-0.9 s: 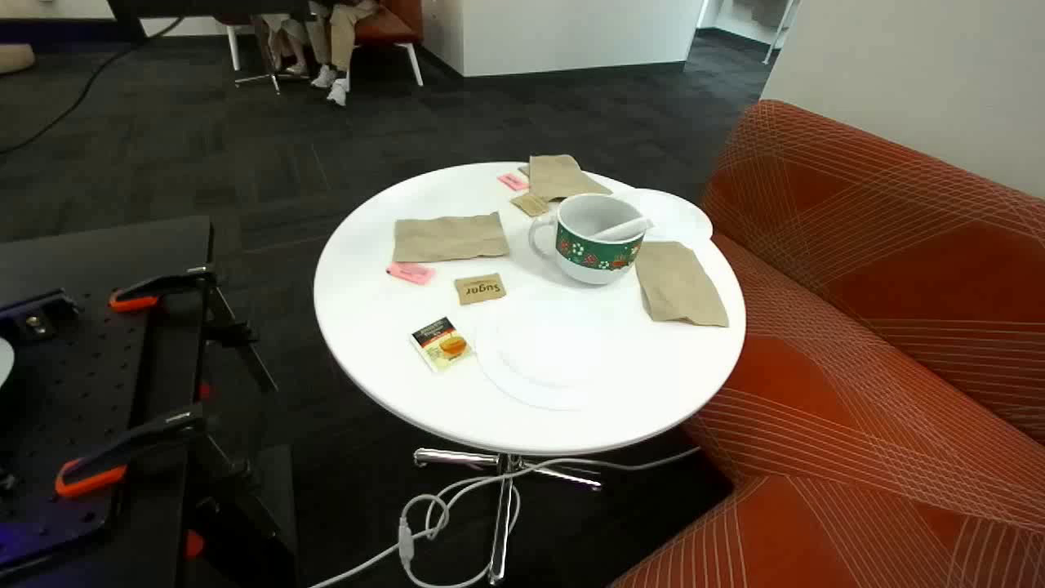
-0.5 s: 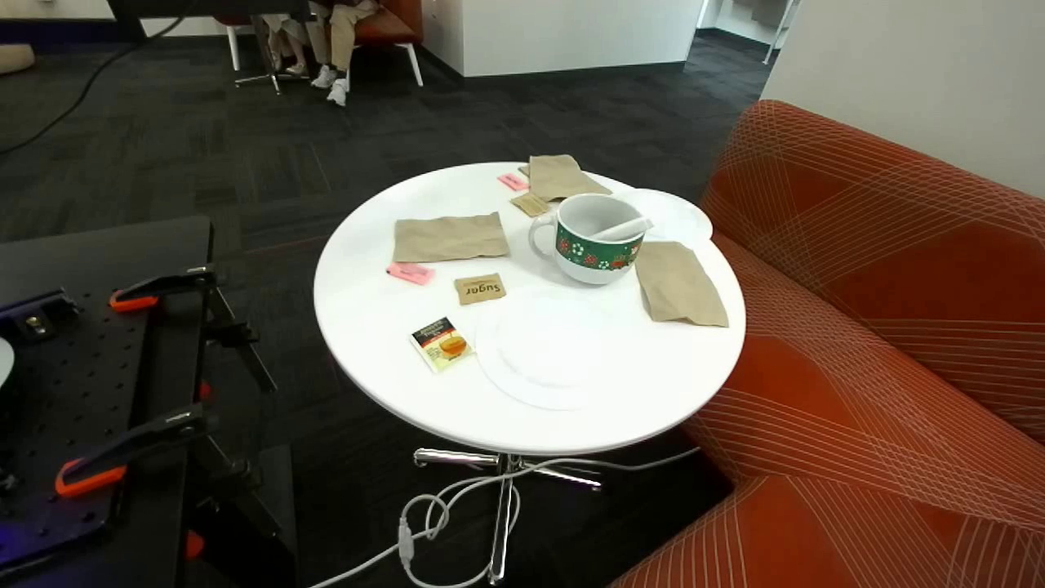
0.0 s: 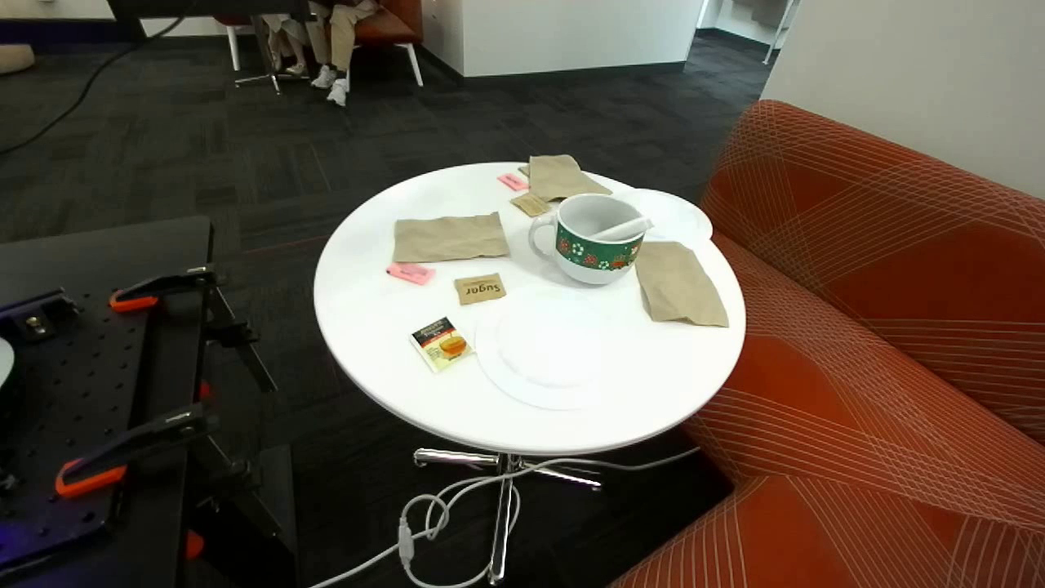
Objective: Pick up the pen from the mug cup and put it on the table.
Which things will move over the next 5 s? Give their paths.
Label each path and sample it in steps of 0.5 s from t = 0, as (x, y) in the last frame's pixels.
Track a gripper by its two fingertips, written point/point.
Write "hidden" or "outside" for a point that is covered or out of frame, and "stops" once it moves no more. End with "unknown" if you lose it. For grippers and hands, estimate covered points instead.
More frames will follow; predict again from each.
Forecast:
gripper: outside outside outside (492, 47)/(524, 26) (544, 114)/(573, 89) (549, 114)/(577, 89) (580, 146)/(603, 114) (583, 183)/(605, 152) (581, 204)/(602, 178) (580, 221)/(599, 198) (598, 228)/(615, 208)

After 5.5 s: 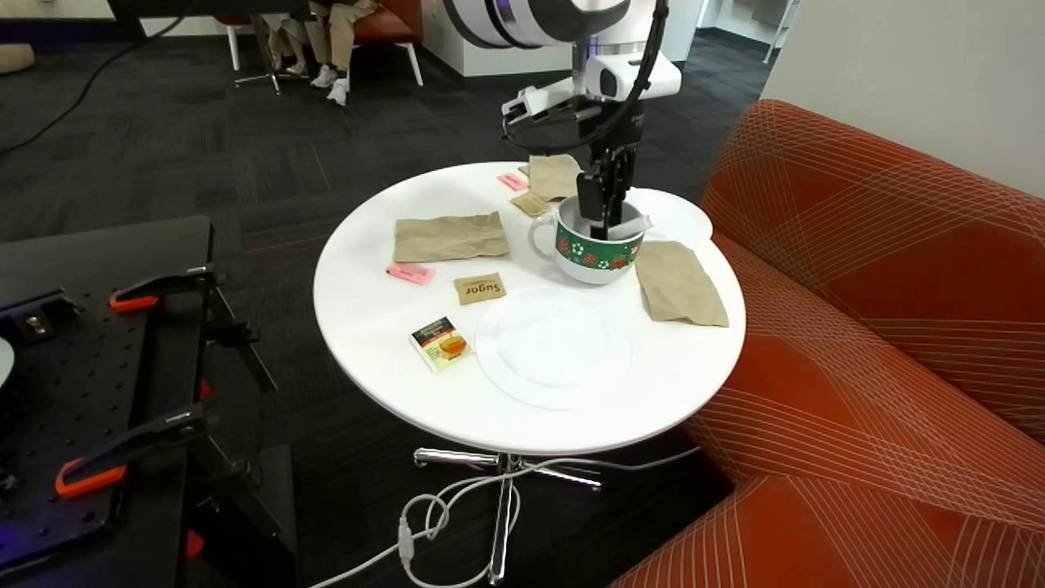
white marker pen with black cap: (606, 237) (613, 223) (621, 208) (626, 170) (630, 116) (550, 105) (491, 116) (477, 148) (462, 180) (465, 190) (469, 200)
gripper: (599, 242)/(612, 226) (609, 245)/(613, 239) (615, 230)/(619, 225) (635, 186)/(639, 180) (628, 130)/(631, 124) (546, 115)/(546, 109) (493, 126)/(491, 120) (470, 161)/(468, 155) (464, 187)/(462, 181) (477, 192)/(470, 177) (495, 174)/(482, 149)

